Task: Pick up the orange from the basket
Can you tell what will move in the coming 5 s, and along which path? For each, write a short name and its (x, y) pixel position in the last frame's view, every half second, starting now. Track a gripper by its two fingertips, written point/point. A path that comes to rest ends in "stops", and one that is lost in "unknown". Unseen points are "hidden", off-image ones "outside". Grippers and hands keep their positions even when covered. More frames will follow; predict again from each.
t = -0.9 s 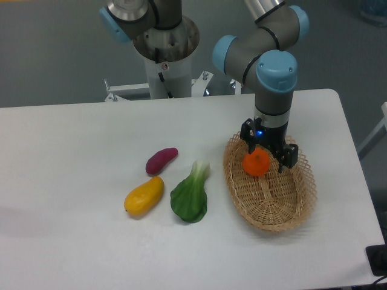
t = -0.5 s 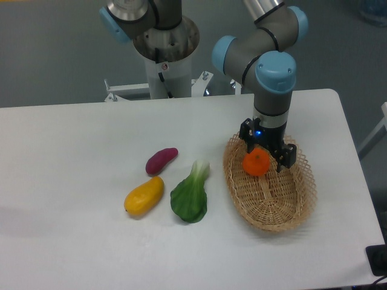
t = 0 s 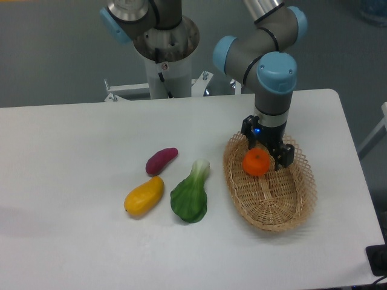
orange: (256, 162) (256, 162) (256, 162) (256, 162) (256, 162) (257, 163) (262, 168) (263, 173) stops
gripper: (277, 168)/(253, 148) (273, 162)/(250, 142) (270, 162)/(246, 145) (271, 167)/(246, 150) (269, 169)/(244, 151) (268, 169)/(250, 156) (276, 173)/(257, 161) (277, 180)/(253, 170) (279, 176)/(251, 168) stops

